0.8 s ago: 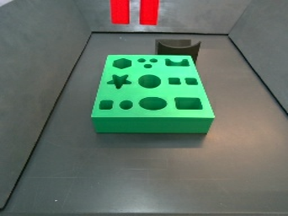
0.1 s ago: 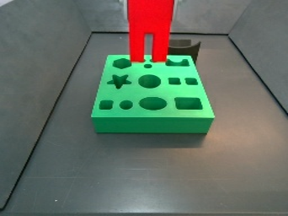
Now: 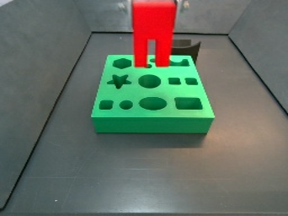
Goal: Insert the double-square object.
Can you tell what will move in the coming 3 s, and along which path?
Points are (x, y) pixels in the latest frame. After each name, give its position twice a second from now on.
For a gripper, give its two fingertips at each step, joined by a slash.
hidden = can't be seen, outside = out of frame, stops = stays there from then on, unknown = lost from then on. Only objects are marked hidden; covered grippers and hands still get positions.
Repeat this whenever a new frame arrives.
red double-square peg: (153, 32) (161, 55) (166, 56) (172, 53) (179, 51) (186, 59) (193, 66)
green shape-sorting board: (153, 94) (153, 94) (153, 94) (155, 94) (158, 94) (159, 94) (160, 94)
robot gripper: (131, 29)/(175, 29) (142, 54)/(180, 54) (148, 55)/(184, 55) (154, 52)/(191, 52) (160, 51)/(198, 51) (168, 58)/(205, 57) (176, 65)/(211, 64)

